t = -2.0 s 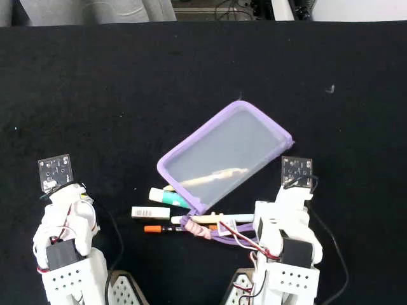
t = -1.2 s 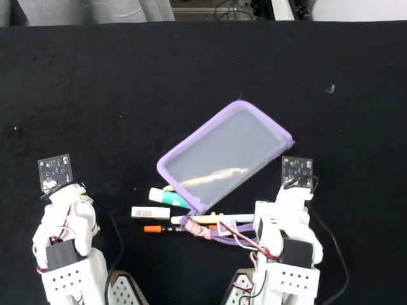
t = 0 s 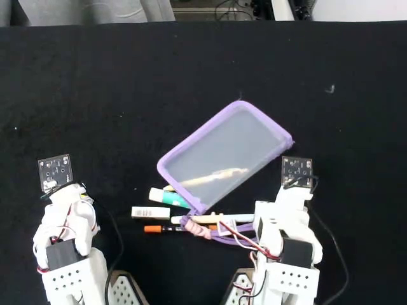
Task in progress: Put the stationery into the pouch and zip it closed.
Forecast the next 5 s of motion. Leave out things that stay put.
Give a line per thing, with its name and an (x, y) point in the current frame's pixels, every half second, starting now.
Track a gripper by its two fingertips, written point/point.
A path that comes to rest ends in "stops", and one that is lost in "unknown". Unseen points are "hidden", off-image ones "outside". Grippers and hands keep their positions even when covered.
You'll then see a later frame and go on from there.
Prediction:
right gripper: (282, 194)/(289, 194) (282, 194)/(289, 194) (282, 194)/(289, 194) (280, 194)/(287, 194) (272, 194)/(279, 193) (264, 194)/(272, 192) (250, 200)/(259, 195) (227, 215)/(239, 204) (213, 225)/(229, 209) (205, 230)/(221, 212) (196, 233)/(212, 213)

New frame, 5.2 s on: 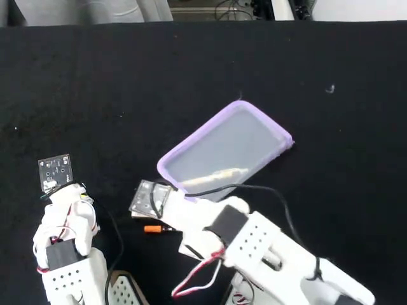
purple mesh zipper pouch: (224, 156) (223, 155) (223, 154) (223, 153) (222, 153) (222, 153) (221, 152) (213, 144) (197, 129) (181, 114) (165, 78)
right gripper: (192, 234)/(209, 213) (193, 234)/(209, 214) (194, 234)/(210, 214) (195, 234)/(210, 215) (196, 231)/(206, 219) (197, 227)/(202, 221) (197, 215)/(202, 209) (194, 179)/(199, 174) (187, 134)/(193, 129) (180, 89)/(186, 85) (176, 49)/(182, 45)

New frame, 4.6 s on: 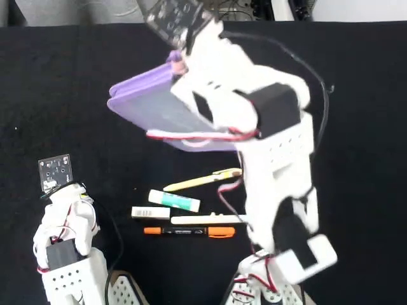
purple mesh zipper pouch: (177, 106) (162, 71) (185, 81) (225, 85) (235, 104) (196, 132) (199, 149) (213, 152) (242, 121) (226, 132) (217, 168)
right gripper: (181, 76)/(187, 72) (174, 42)/(181, 39) (220, 51)/(226, 48) (284, 69)/(291, 67) (268, 118)/(272, 112) (240, 168)/(243, 162) (255, 146)/(259, 141) (274, 115)/(279, 110) (287, 77)/(293, 73) (267, 96)/(273, 91) (238, 161)/(242, 155)

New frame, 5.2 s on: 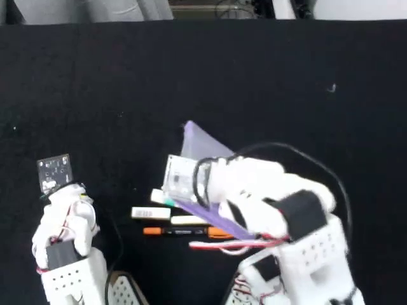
purple mesh zipper pouch: (214, 182) (218, 164) (216, 152) (218, 151) (221, 152) (222, 152) (222, 152) (229, 145) stops
left gripper: (72, 191)/(80, 189) (72, 191)/(80, 189) (72, 191)/(80, 189) (86, 164)/(92, 165) (136, 160)/(148, 166) (146, 165)/(168, 178) (144, 167)/(173, 183) (148, 157)/(175, 176) (145, 164)/(174, 180) (141, 168)/(171, 184) (148, 172)/(176, 190)
right gripper: (227, 187)/(230, 180) (217, 181)/(220, 175) (214, 177)/(218, 170) (214, 178)/(218, 172) (216, 184)/(220, 178) (216, 186)/(220, 180) stops

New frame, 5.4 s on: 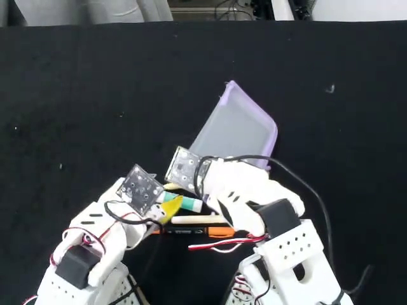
purple mesh zipper pouch: (230, 144) (228, 145) (226, 146) (227, 146) (222, 144) (206, 137) (185, 126) (172, 124) (163, 127) (153, 126) (147, 124)
left gripper: (156, 175)/(182, 196) (155, 170)/(180, 190) (153, 166)/(178, 185) (153, 162)/(173, 180) (154, 159)/(165, 172) (148, 155)/(151, 159) (130, 147)/(134, 151) (117, 146)/(121, 149) (105, 146)/(110, 149) (97, 149)/(101, 151) (94, 150)/(99, 151)
right gripper: (216, 187)/(220, 182) (212, 197)/(216, 191) (209, 207)/(211, 200) (208, 207)/(211, 200) (208, 207)/(211, 200) (215, 202)/(217, 195) (231, 190)/(234, 184) (242, 186)/(248, 175) (229, 193)/(241, 174) (207, 198)/(220, 178) (202, 199)/(216, 179)

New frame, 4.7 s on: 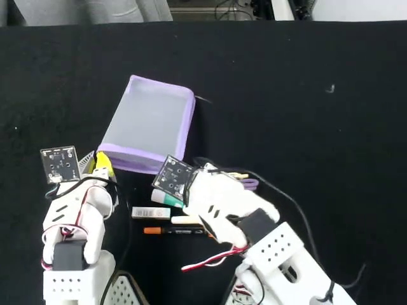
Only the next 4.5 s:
right gripper: (202, 199)/(216, 179) (202, 199)/(216, 179) (207, 191)/(212, 184) (220, 189)/(225, 183) (226, 186)/(231, 178) (210, 194)/(222, 178) (201, 196)/(212, 180) (199, 191)/(206, 182) (205, 178)/(210, 173) (216, 162)/(221, 157)

